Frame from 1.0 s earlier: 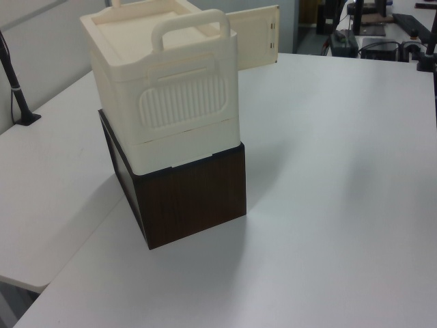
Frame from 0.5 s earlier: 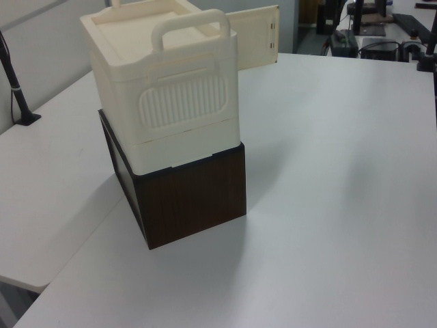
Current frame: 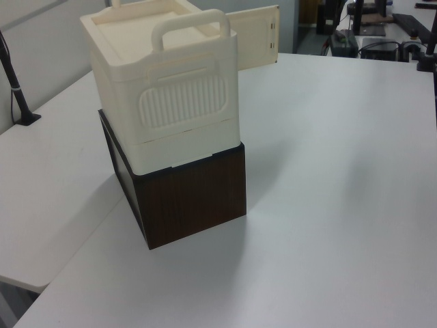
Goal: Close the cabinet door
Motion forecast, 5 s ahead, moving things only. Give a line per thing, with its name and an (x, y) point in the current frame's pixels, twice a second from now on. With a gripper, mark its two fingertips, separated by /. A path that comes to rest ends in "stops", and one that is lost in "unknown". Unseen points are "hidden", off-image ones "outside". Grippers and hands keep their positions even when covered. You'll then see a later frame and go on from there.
cream plastic cabinet door: (235, 42) (235, 42) (235, 42) (235, 42) (235, 42) (235, 42) (235, 42) (238, 45) (240, 53) (229, 61) hidden
gripper: (335, 25)/(328, 35) (335, 25)/(329, 34) (333, 25)/(332, 35) (330, 29)/(329, 35) (311, 17)/(311, 17) (288, 14)/(288, 14) (265, 28)/(265, 28) (252, 40)/(252, 40) (239, 55)/(238, 55) (217, 70)/(217, 70) (199, 71)/(199, 71)

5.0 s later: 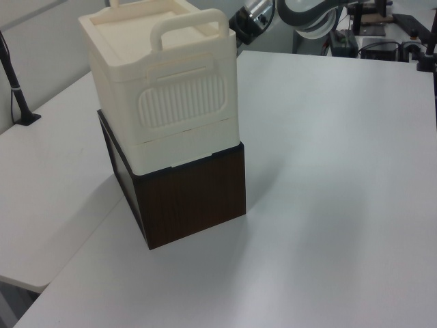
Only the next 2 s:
gripper: (199, 71)/(199, 71) (204, 80)/(203, 80) (264, 71)/(260, 73) (322, 37)/(315, 46) (346, 21)/(339, 31)

